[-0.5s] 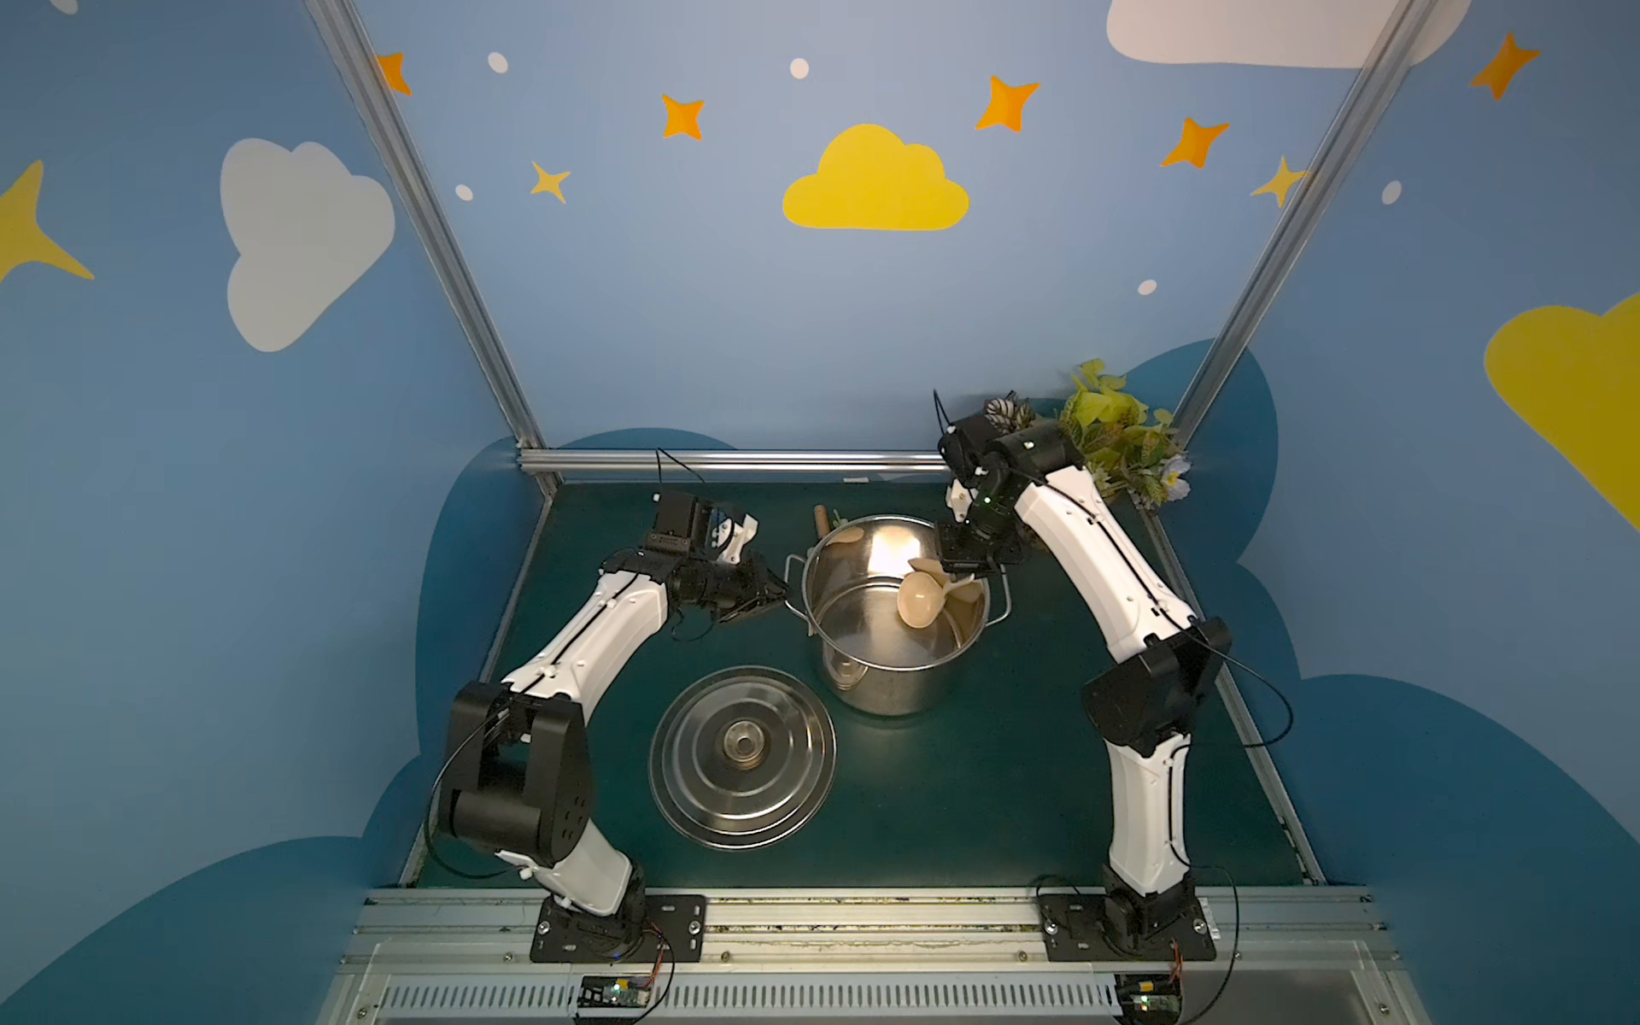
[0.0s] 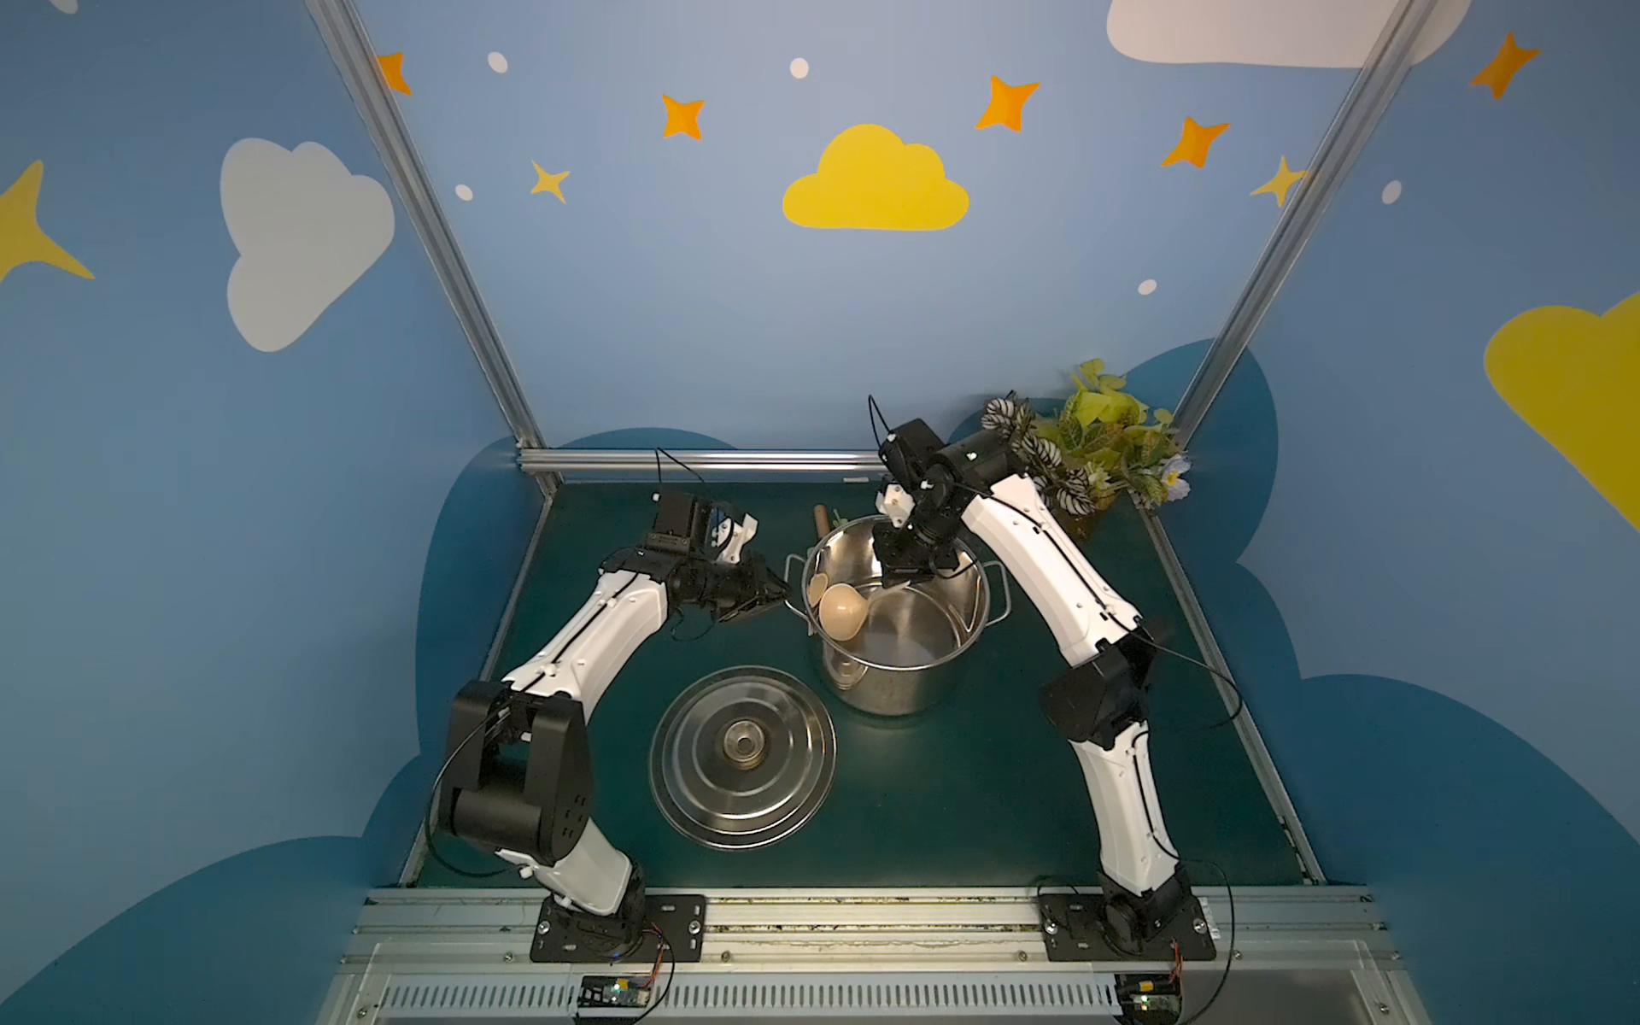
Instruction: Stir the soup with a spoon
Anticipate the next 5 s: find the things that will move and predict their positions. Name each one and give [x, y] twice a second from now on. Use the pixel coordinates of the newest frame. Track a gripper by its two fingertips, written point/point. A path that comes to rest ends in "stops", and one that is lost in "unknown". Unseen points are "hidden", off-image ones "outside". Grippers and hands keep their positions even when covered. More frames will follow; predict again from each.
beige ladle: [869, 600] [906, 590] [943, 580] [886, 589] [890, 621] [916, 593] [997, 578] [1093, 615] [1056, 678] [1047, 689] [1044, 711]
left gripper: [787, 597]/[784, 587] [787, 597]/[784, 587] [787, 597]/[784, 587] [787, 597]/[784, 587] [787, 597]/[784, 587] [791, 601]/[786, 585] [762, 609]/[784, 579] [736, 605]/[771, 579] [726, 619]/[767, 587] stops
right gripper: [889, 582]/[887, 571] [926, 577]/[925, 566] [964, 572]/[964, 562] [909, 571]/[909, 561] [917, 605]/[915, 595] [949, 586]/[948, 576] [1039, 599]/[1042, 586] [1128, 655]/[1138, 645] [1097, 719]/[1107, 704] [1084, 733]/[1099, 711] [1069, 722]/[1112, 701]

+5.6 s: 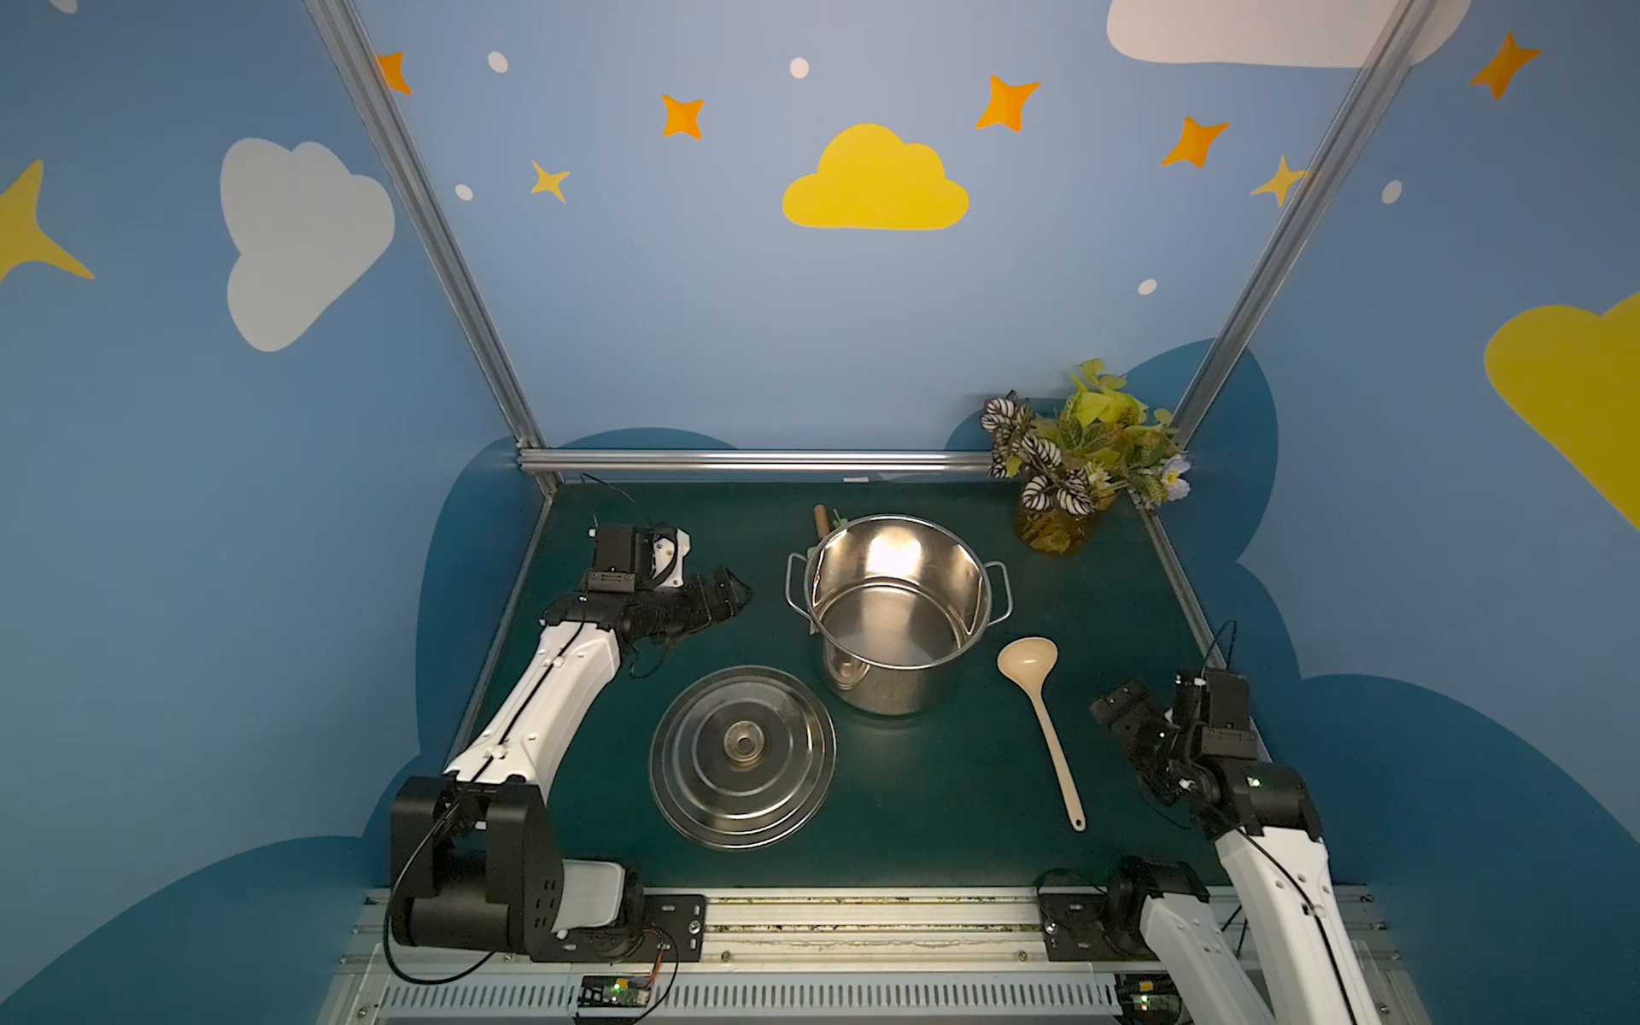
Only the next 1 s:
left gripper: [730, 610]/[751, 592] [715, 666]/[723, 630] [715, 682]/[723, 643]
right gripper: [1092, 710]/[1135, 684] [1058, 666]/[1084, 633] [1056, 666]/[1071, 635]

